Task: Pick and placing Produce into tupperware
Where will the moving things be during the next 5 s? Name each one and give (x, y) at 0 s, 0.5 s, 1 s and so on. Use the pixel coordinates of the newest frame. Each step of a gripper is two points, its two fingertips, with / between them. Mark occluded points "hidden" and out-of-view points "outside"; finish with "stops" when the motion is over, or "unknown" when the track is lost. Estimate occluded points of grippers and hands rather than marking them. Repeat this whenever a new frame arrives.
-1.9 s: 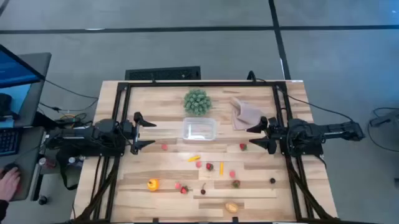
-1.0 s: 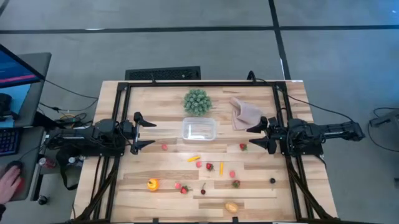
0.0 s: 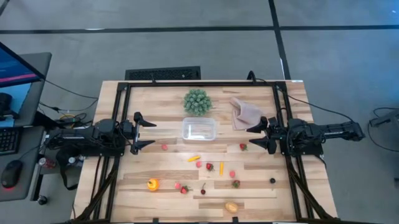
robot's left gripper: (157, 127)/(156, 141) (157, 127)/(156, 141) (145, 113)/(144, 129) (149, 117)/(144, 128) (144, 114)/(137, 124) (145, 115)/(137, 124) (149, 113)/(145, 121) (152, 115)/(150, 120) (155, 131)/(149, 138) (156, 136)/(156, 148) (151, 128)/(153, 138)
robot's right gripper: (249, 140)/(246, 131) (249, 140)/(246, 131) (249, 140)/(246, 131) (249, 138)/(247, 129) (255, 120)/(251, 117) (256, 115)/(252, 114) (261, 113)/(255, 112) (262, 115)/(254, 111) (244, 137)/(244, 127) (254, 140)/(260, 130) (254, 147)/(260, 140)

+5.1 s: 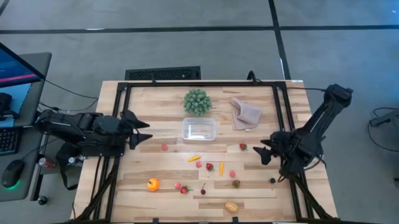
red strawberry: (243, 147) (243, 147) (243, 147) (243, 147) (243, 147) (243, 146) (243, 145) (241, 148) (235, 146) (228, 139) (219, 130)
robot's right gripper: (253, 147)/(259, 142) (249, 151)/(256, 146) (243, 152)/(250, 144) (239, 153)/(246, 146) (238, 148)/(246, 141) (240, 146)/(246, 142) (241, 146)/(245, 143) (238, 149)/(241, 146) (233, 150)/(236, 147) (225, 138)/(227, 134) (215, 132)/(217, 128)

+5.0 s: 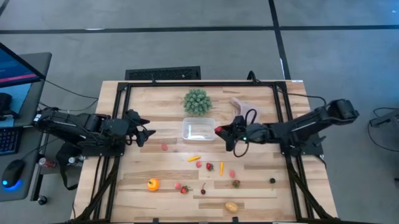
red strawberry: (219, 130) (209, 129) (202, 128) (200, 135) stops
robot's left gripper: (150, 122)/(156, 131) (150, 121)/(156, 130) (150, 120)/(156, 129) (150, 119)/(156, 128) (156, 133)/(159, 143) (156, 136)/(160, 145) (156, 139)/(158, 150) (157, 138)/(158, 150) (162, 140)/(163, 151) (165, 141)/(166, 152) (166, 142)/(167, 150)
robot's right gripper: (215, 132)/(217, 128) (205, 131)/(207, 128) (199, 130)/(202, 126) (200, 127)/(203, 124) (209, 126)/(211, 122) (239, 124)/(241, 120) (244, 125)/(246, 120) stops

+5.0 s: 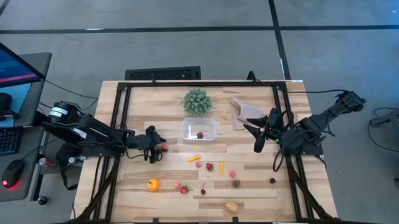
pink raspberry: (165, 147) (168, 146) (171, 145) (176, 141) (183, 131) (188, 127) (192, 125) (197, 126) (202, 126) stops
robot's left gripper: (166, 142)/(167, 150) (166, 144)/(167, 149) (170, 144)/(170, 149) (181, 141)/(182, 146) (185, 124)/(187, 129) (191, 127)/(193, 131) (191, 124)/(193, 128) (191, 124)/(194, 132) (179, 122)/(181, 131) (171, 117)/(174, 126) (171, 116)/(173, 124)
robot's right gripper: (244, 124)/(246, 120) (244, 124)/(246, 120) (244, 124)/(246, 120) (244, 124)/(246, 120) (244, 124)/(246, 120) (244, 125)/(247, 120) (244, 125)/(247, 120) (244, 128)/(246, 123) (259, 152)/(261, 148) (269, 170)/(271, 167) (272, 178)/(275, 176)

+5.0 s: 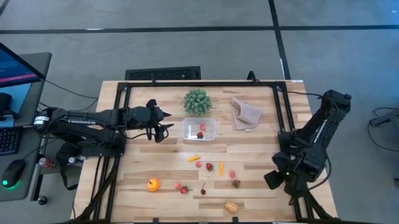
robot's right gripper: (272, 178)/(276, 176) (272, 180)/(277, 178) (274, 182)/(278, 181) (271, 184)/(276, 182) (269, 181)/(276, 179) (269, 180)/(276, 178) (269, 180)/(275, 178) (270, 182)/(276, 180) (271, 182)/(275, 181) (270, 182)/(274, 180) (261, 176)/(265, 175)

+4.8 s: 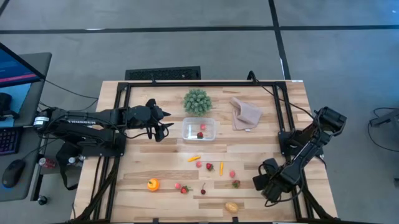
dark blueberry: hidden hidden (246, 161) (241, 154) (236, 148) (231, 143) (226, 139) (218, 137) (213, 132) (210, 128) hidden
robot's right gripper: (267, 180)/(271, 179) (254, 172)/(258, 171) (244, 161)/(247, 160) (239, 154)/(242, 152) (236, 149)/(238, 148) (229, 144)/(232, 141) (224, 141)/(228, 138) (217, 139)/(220, 136) (211, 133)/(214, 130) (209, 128)/(212, 125) (206, 128)/(208, 125)

